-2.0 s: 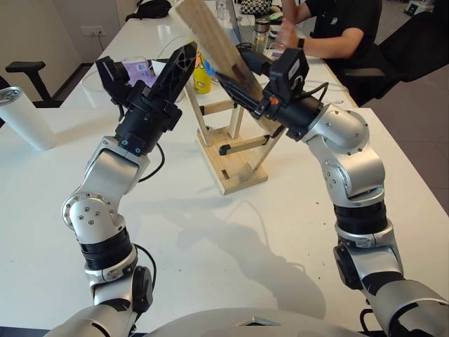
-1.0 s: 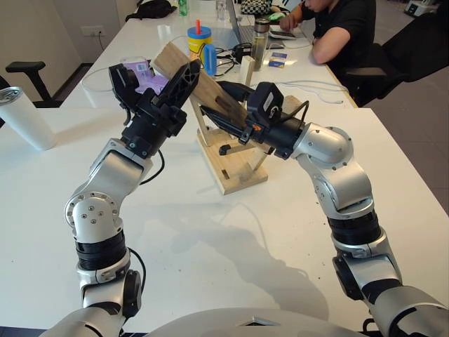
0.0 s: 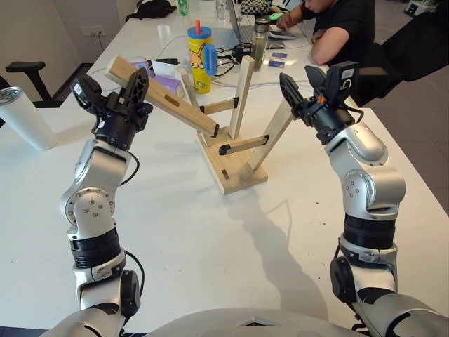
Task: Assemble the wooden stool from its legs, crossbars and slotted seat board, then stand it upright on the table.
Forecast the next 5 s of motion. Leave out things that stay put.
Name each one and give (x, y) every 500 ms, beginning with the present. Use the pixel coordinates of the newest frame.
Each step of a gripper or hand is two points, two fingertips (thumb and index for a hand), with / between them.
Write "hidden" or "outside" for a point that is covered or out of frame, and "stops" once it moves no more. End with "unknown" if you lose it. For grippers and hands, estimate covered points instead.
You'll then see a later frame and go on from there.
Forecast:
wooden leg with slot: (162, 97) (158, 101) (166, 112) (170, 126) (175, 131) (180, 137) (185, 135) (192, 132) stops
wooden stool frame: (234, 128) (234, 128) (232, 126) (228, 124) (227, 124) (227, 124) (226, 124) stops
left gripper: (144, 69)/(133, 77) (140, 74)/(130, 84) (156, 87)/(145, 94) (163, 103)/(151, 109) (165, 108)/(153, 113) (168, 115)/(157, 120) (177, 112)/(166, 117) (189, 109)/(178, 113) (193, 112)/(180, 115) (197, 118)/(181, 120) (201, 123)/(179, 123)
right gripper: (281, 73)/(307, 66) (271, 112)/(293, 110) (261, 118)/(280, 117) (256, 117)/(273, 116) (254, 117)/(271, 115) (253, 117)/(269, 116) (252, 116)/(267, 115) (250, 114)/(265, 114) (247, 117)/(263, 116) (246, 122)/(264, 121) (246, 125)/(268, 123)
hand on the left: (283, 25)/(284, 30) (283, 25)/(285, 32) (282, 26)/(283, 32) (282, 26)/(283, 31) (284, 26)/(286, 32) (286, 27)/(288, 33) (287, 28)/(289, 34) (284, 28)/(287, 34) (282, 32)/(286, 39) (281, 36)/(284, 43) (280, 33)/(281, 39)

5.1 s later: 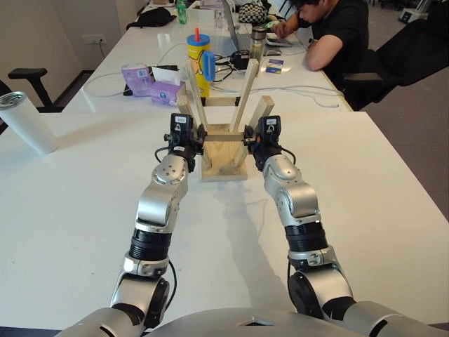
wooden leg with slot: (194, 132) (192, 128) (192, 128) (192, 128) (193, 128) (197, 128) (197, 129) (187, 126) (172, 129) (160, 132) (166, 134)
wooden stool frame: (224, 126) (223, 121) (223, 121) (224, 121) (224, 121) (227, 122) (229, 123) (222, 122) (210, 124) (200, 125) (206, 126)
left gripper: (202, 124)/(178, 124) (199, 119)/(173, 121) (182, 65)/(156, 68) (166, 11)/(139, 15) (168, 11)/(142, 11) (192, 53)/(183, 55) (172, 59)/(164, 61) (150, 113)/(143, 114) (140, 138)/(135, 138) (140, 154)/(136, 154) (166, 164)/(161, 160)
right gripper: (246, 126)/(269, 124) (247, 117)/(271, 117) (270, 64)/(295, 64) (294, 11)/(320, 11) (306, 10)/(328, 10) (257, 52)/(265, 50) (259, 64)/(266, 62) (248, 124)/(255, 119) (277, 68)/(284, 65) (299, 28)/(306, 27) (248, 167)/(253, 163)
hand on the left: (280, 32)/(281, 38) (286, 27)/(289, 32) (286, 27)/(289, 33) (285, 27)/(290, 33) (285, 26)/(289, 33) (286, 28)/(290, 34) (286, 25)/(289, 31) (284, 25)/(287, 32) (286, 26)/(288, 32) (287, 27)/(290, 33) (289, 26)/(293, 32)

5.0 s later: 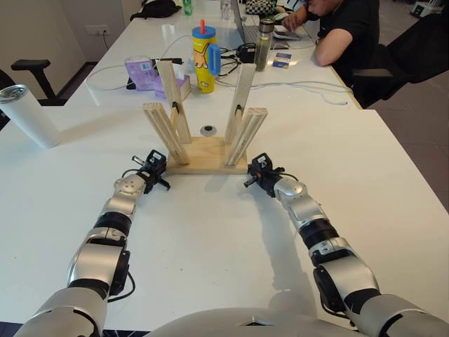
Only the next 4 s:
wooden leg with slot: (166, 134) (178, 130) (191, 106) (193, 113) (200, 126) (208, 139) (212, 143) stops
wooden stool frame: (206, 126) (218, 128) (224, 129) (227, 133) (236, 129) (246, 125) (253, 126) stops
left gripper: (166, 164)/(161, 160) (173, 165)/(169, 160) (174, 148)/(170, 143) (182, 157)/(178, 153) (199, 113)/(193, 111) (215, 68)/(209, 69) (165, 130)/(159, 130) (162, 157)/(156, 157) (167, 165)/(161, 165)
right gripper: (248, 167)/(253, 163) (263, 163)/(267, 158) (277, 141)/(280, 135) (268, 151)/(272, 147) (250, 100)/(256, 96) (233, 49)/(240, 46) (284, 95)/(290, 94) (298, 138)/(304, 137) (290, 161)/(295, 161)
hand on the left: (289, 26)/(293, 32) (289, 27)/(292, 33) (287, 27)/(290, 32) (287, 26)/(290, 32) (289, 28)/(292, 33) (290, 29)/(295, 34) (284, 25)/(285, 31) (283, 25)/(282, 30) (282, 15)/(276, 17)

